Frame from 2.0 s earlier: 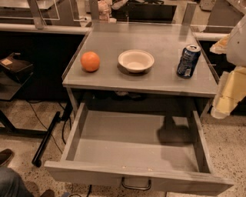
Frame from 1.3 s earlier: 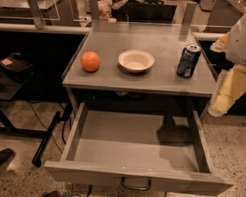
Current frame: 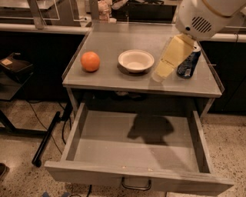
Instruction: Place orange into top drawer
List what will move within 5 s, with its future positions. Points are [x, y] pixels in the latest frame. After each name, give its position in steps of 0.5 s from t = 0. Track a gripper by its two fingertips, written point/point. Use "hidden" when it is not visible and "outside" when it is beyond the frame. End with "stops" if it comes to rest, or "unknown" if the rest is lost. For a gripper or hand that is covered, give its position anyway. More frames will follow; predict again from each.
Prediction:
robot gripper with yellow fingers: [156, 79]/[174, 22] [140, 78]/[161, 27] [129, 77]/[149, 30] [119, 77]/[138, 32] [109, 76]/[126, 35] [102, 79]/[119, 41] [99, 79]/[115, 43] [94, 77]/[110, 44] [93, 76]/[109, 44] [90, 75]/[106, 45] [88, 74]/[104, 44]

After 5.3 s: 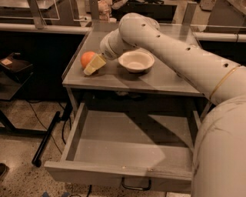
orange: [90, 62] [91, 60] [93, 58] [93, 57] [93, 57] [91, 56] [87, 59] [87, 65] [97, 75] [106, 84] [113, 91]
robot gripper with yellow fingers: [86, 73]/[102, 44] [87, 70]/[100, 46] [88, 66]/[98, 48] [89, 64]/[96, 49] [89, 64]/[96, 49] [86, 65]/[94, 48] [82, 68]/[91, 51] [82, 75]/[91, 57] [90, 86]/[101, 66] [98, 96]/[110, 76] [104, 103]/[118, 82]

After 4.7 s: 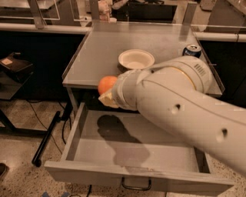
orange: [109, 87] [115, 92] [121, 97] [120, 106] [120, 111] [121, 117] [124, 127] [125, 131] [122, 132] [119, 133] [118, 134]
robot gripper with yellow fingers: [101, 100]/[113, 79] [106, 104]/[121, 83] [111, 109]/[128, 88] [109, 116]/[127, 97] [109, 121]/[127, 103] [111, 127]/[129, 110] [114, 135]/[131, 121] [115, 139]/[132, 125] [113, 140]/[130, 126] [110, 140]/[126, 126] [109, 141]/[125, 128]

